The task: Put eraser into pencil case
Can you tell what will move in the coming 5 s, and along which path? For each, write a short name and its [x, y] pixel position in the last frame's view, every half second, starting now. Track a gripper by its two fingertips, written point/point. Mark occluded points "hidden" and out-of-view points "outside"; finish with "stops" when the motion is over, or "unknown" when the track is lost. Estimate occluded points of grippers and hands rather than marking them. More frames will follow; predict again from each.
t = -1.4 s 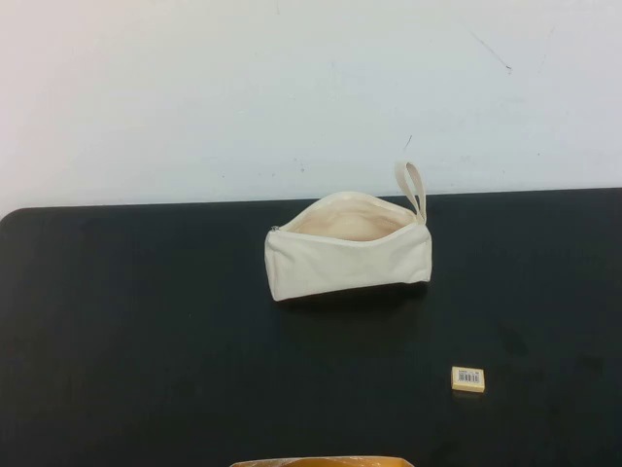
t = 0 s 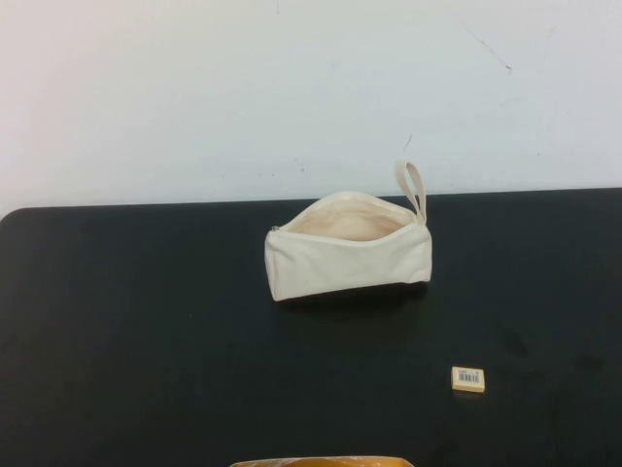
small yellow eraser: [468, 379] [468, 379] [468, 379] [468, 379] [468, 379] [468, 379] [468, 365] [467, 329] hidden hidden hidden
robot's right gripper: outside outside outside outside [498, 413]/[513, 404] [452, 370]/[507, 364] [442, 391]/[492, 385] [448, 369]/[476, 364] [392, 217]/[420, 208] [336, 215]/[369, 201] [372, 178]/[374, 177]

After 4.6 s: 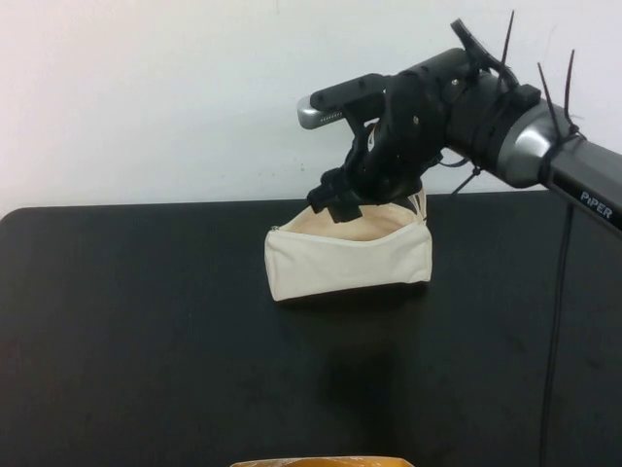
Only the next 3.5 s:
robot's right gripper: [336, 214]/[372, 200] [384, 171]/[385, 171] [574, 253]/[574, 253] outside outside outside outside outside

